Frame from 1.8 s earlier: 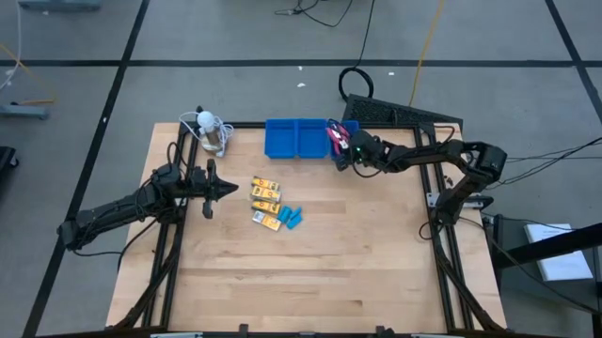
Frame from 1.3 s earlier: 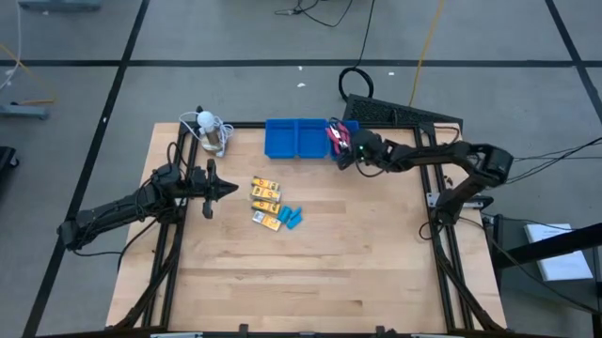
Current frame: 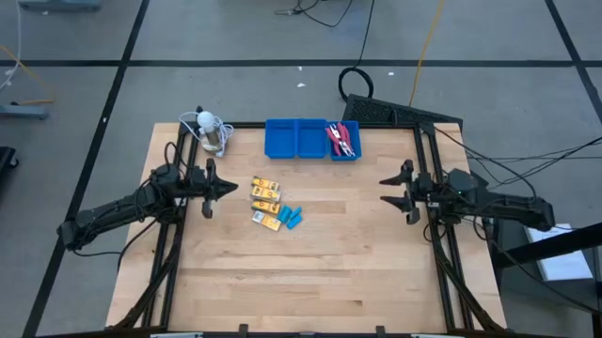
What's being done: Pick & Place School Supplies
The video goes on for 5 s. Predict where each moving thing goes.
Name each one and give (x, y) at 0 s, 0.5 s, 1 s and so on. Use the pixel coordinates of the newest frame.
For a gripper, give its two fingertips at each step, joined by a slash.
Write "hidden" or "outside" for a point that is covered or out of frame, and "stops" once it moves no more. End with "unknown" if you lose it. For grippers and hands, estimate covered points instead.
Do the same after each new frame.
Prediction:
yellow staple box: (265, 184) (265, 184) (265, 184) (265, 184) (265, 184) (265, 184) (265, 183) (261, 180) (258, 177) (256, 175) (265, 163)
robot's left gripper: (238, 187)/(238, 187) (237, 183)/(237, 183) (237, 178)/(237, 178) (244, 173)/(246, 183) (259, 169)/(264, 180) (264, 180)/(267, 190) (258, 178)/(263, 188) (251, 178)/(257, 186) (249, 179)/(256, 186) (252, 180)/(255, 183) (263, 171)/(265, 173)

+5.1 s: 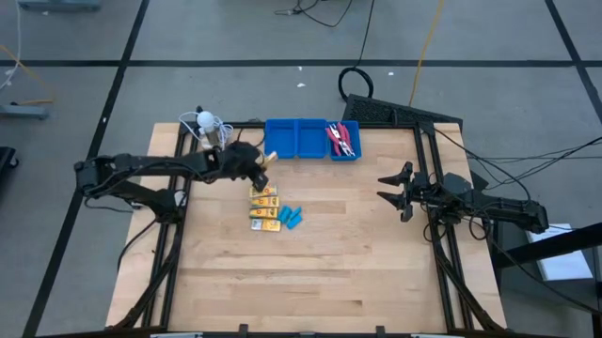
yellow staple box: (267, 161) (268, 128) (275, 131) (278, 138) (278, 143) stops
yellow staple box: (263, 192) (263, 192) (263, 192) (263, 192) (263, 192) (263, 192) (263, 192) (264, 188) (264, 186) (267, 180) (275, 151)
robot's left gripper: (266, 165)/(267, 167) (269, 135)/(271, 135) (276, 139)/(278, 140) (274, 137)/(279, 139) (280, 141)/(287, 150) (259, 176)/(264, 189) (256, 184)/(260, 196) (257, 186)/(260, 198) (256, 187)/(259, 195) (259, 185)/(262, 191) (270, 154)/(275, 158)

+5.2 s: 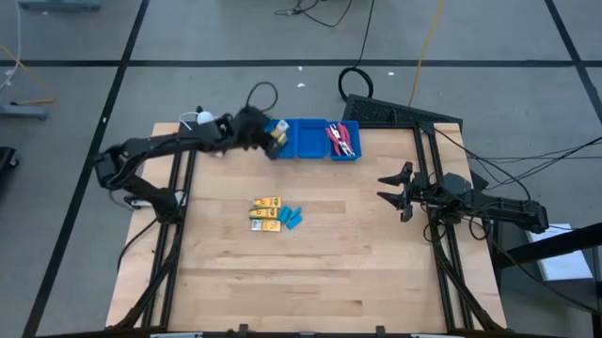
robot's left gripper: (271, 135)/(277, 139) (276, 139)/(282, 142) (273, 136)/(281, 140) (274, 131)/(284, 139) (266, 165)/(270, 178) (262, 189)/(262, 202) (262, 195)/(262, 207) (262, 196)/(263, 208) (260, 187)/(262, 199) (266, 194)/(267, 207) (271, 195)/(273, 207)

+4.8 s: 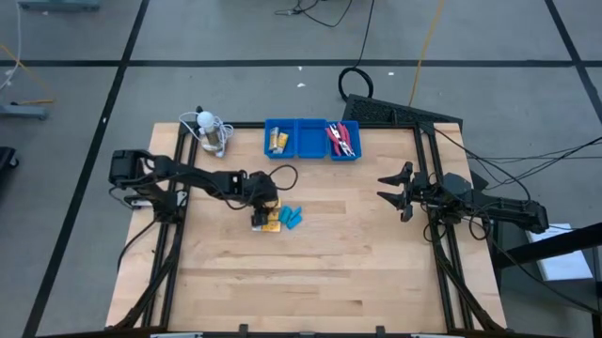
yellow staple box: (267, 203) hidden hidden (255, 189) (255, 192) (259, 191) stops
robot's left gripper: (272, 198)/(273, 210) (260, 183)/(265, 194) (254, 185)/(260, 195) (251, 173)/(258, 183) (243, 185)/(251, 192) (248, 191)/(256, 199) (254, 192)/(261, 201) (253, 196)/(260, 204) stops

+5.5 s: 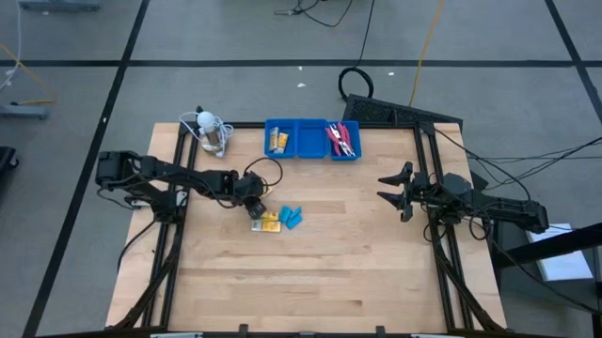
yellow staple box: (262, 193) (269, 173) (275, 150) (280, 133) (283, 133) (281, 134) (281, 136) (281, 138) stops
robot's left gripper: (253, 197)/(258, 203) (263, 183)/(268, 190) (268, 153)/(274, 157) (271, 137)/(277, 140) (277, 137)/(283, 140) (274, 137)/(280, 140) (275, 142)/(282, 145) (275, 144)/(281, 147) (275, 140)/(285, 147) (282, 150)/(289, 160) (282, 188)/(286, 202)

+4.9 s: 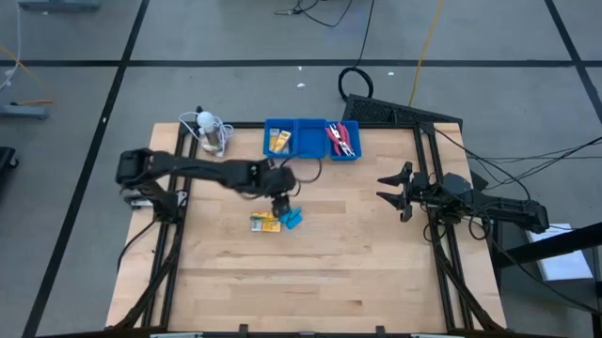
yellow staple box: (264, 216) (264, 216) (264, 215) (264, 215) (265, 210) (265, 205) (265, 200) hidden hidden hidden (268, 197)
robot's left gripper: (284, 182)/(288, 195) (261, 206)/(264, 219) (259, 207)/(262, 220) (261, 209)/(264, 222) (261, 208)/(264, 220) (259, 194)/(264, 206) (264, 185)/(266, 197) (272, 190)/(274, 202) (272, 196)/(276, 205) (262, 197)/(266, 208) (262, 194)/(266, 206)

